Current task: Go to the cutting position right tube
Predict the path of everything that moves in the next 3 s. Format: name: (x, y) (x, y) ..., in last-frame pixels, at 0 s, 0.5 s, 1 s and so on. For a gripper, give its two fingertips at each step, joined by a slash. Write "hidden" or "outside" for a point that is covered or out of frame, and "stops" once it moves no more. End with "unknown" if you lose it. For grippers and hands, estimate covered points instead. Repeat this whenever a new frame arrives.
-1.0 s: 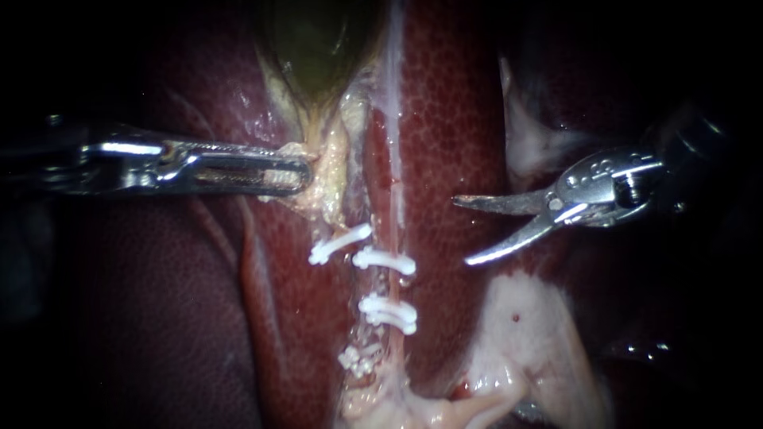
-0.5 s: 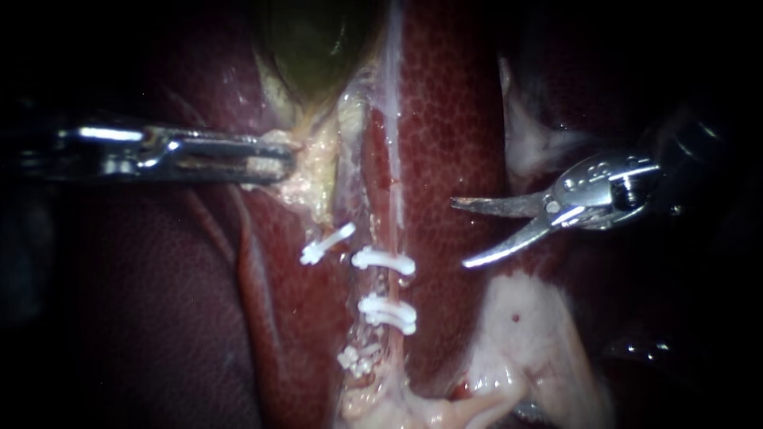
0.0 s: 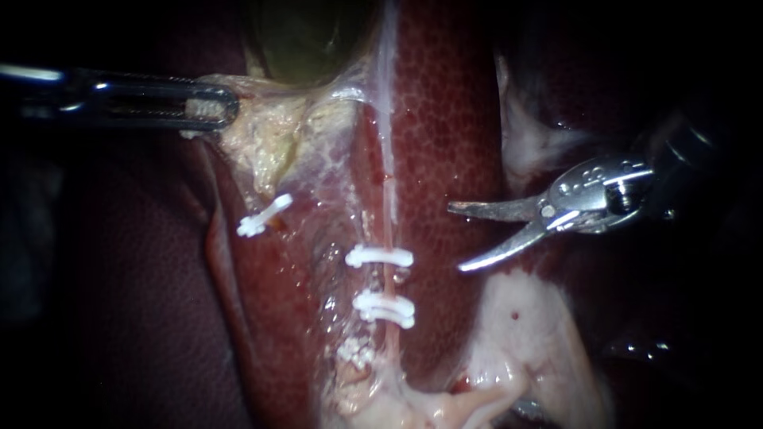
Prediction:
right gripper: (448, 207)/(459, 268) (426, 237)/(428, 293) (399, 258)/(393, 309) (386, 266)/(370, 312) (379, 269)/(355, 308) (374, 268)/(344, 304) (368, 267)/(333, 299)

